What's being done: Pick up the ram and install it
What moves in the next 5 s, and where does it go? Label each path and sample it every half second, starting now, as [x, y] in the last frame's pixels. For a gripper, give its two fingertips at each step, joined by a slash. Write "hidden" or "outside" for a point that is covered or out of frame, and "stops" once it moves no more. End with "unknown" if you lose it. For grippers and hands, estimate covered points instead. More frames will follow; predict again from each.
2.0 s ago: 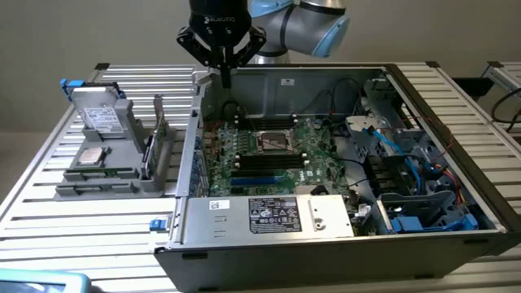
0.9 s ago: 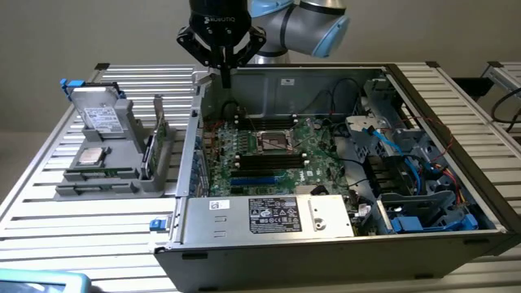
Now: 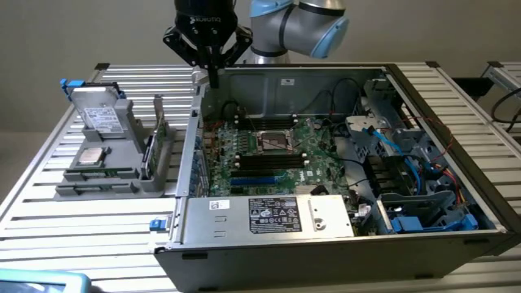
gripper: [214, 88]/[214, 88] [200, 88]/[199, 88] [185, 89]/[185, 89] [171, 89]/[171, 89] [157, 90]/[157, 90] [143, 90]/[143, 90] [129, 92]/[129, 92] [115, 93]/[115, 93] [102, 94]/[102, 94] [90, 97]/[90, 97] [86, 103]/[86, 103]

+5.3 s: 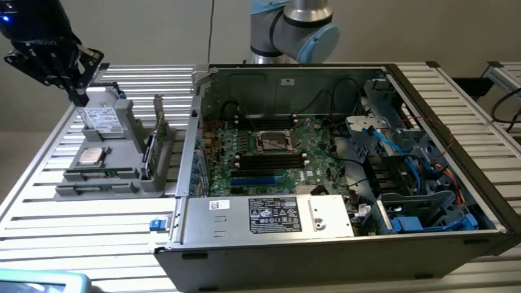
gripper: [84, 106]/[84, 106] [82, 113]/[82, 113] [81, 119]/[80, 119] [80, 125]/[79, 125] [80, 126]/[80, 126] [81, 127]/[80, 127] [81, 128]/[81, 128] stops

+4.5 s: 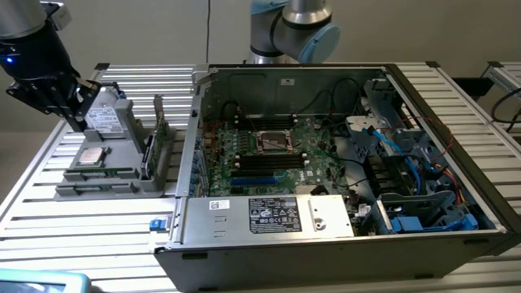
gripper: [83, 131]/[83, 130] [83, 131]/[83, 131] [86, 131]/[80, 130] [89, 131]/[76, 131] [89, 132]/[76, 132] [89, 132]/[76, 133] [88, 132]/[75, 134] stops

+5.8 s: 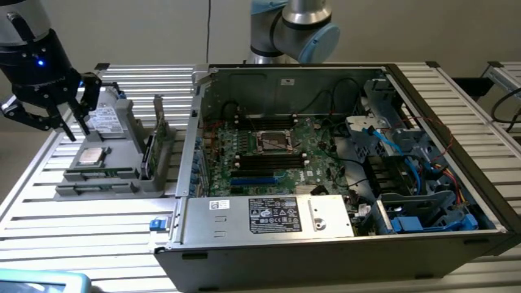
gripper: [87, 134]/[74, 140] [86, 135]/[75, 141] [86, 135]/[75, 142] [84, 137]/[73, 144] [80, 139]/[69, 146] [80, 138]/[70, 146] [80, 138]/[71, 145] [81, 138]/[73, 145] [81, 138]/[74, 146] [83, 140]/[77, 148] [85, 143]/[81, 151]

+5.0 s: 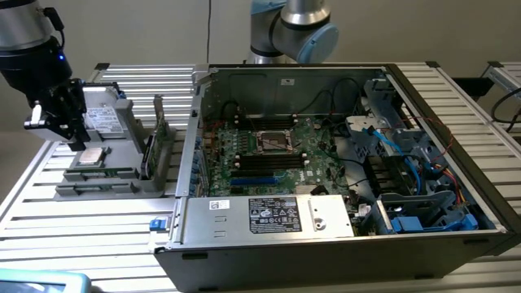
gripper: [85, 143]/[81, 151] [81, 148]/[77, 156] [74, 153]/[70, 161] [72, 163]/[67, 172] [74, 167]/[70, 176] [75, 167]/[71, 176] [75, 171]/[71, 180] [78, 174]/[75, 184] [85, 174]/[81, 183] [88, 175]/[85, 184] [91, 176]/[88, 186]

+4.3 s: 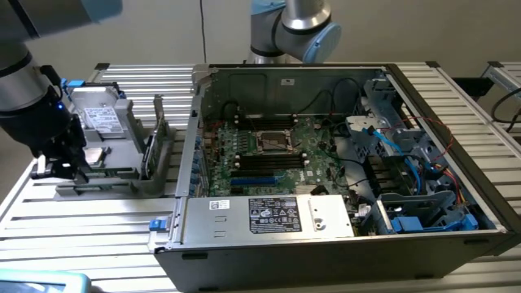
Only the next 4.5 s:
gripper: [87, 175]/[84, 184] [90, 176]/[87, 185] [93, 177]/[90, 186] [97, 175]/[94, 184] [94, 178]/[91, 187] [94, 180]/[92, 189] [96, 183]/[94, 192] [99, 185]/[96, 194] stops

